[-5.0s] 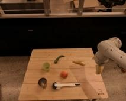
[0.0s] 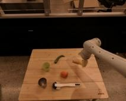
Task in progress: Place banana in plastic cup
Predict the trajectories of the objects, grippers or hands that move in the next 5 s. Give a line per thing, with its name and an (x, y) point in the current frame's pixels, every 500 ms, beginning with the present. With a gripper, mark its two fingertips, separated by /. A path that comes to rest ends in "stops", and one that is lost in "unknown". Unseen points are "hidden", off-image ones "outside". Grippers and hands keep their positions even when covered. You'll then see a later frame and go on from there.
robot's right gripper: (83, 66)/(79, 54) (82, 66)/(78, 55) (82, 66)/(78, 55) (82, 66)/(78, 55) (81, 66)/(77, 56) (81, 66)/(77, 56) (81, 66)/(77, 56) (81, 66)/(76, 57) stops

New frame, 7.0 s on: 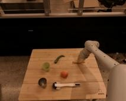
yellow banana: (79, 62) (77, 61) (76, 60) (74, 59) (72, 58) (71, 57) (69, 56) (66, 57) (63, 57) (59, 58) (56, 59)
robot's right gripper: (79, 60)/(78, 60) (78, 61)/(78, 60) (78, 58)/(78, 58) (78, 56)/(78, 55) (74, 56)/(74, 55) (71, 55)/(71, 55) (69, 55)/(68, 54) (64, 55)/(64, 54) (59, 55)/(58, 55) (55, 56)/(54, 56) (51, 58)/(51, 58)

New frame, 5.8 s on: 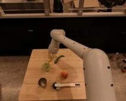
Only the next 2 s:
yellow banana: (51, 60) (51, 60) (50, 60) (47, 60) (45, 60)
robot's right gripper: (50, 59)/(49, 58) (49, 59)/(49, 58) (49, 59)/(48, 58) (46, 59)/(46, 58) (44, 59)/(43, 59)

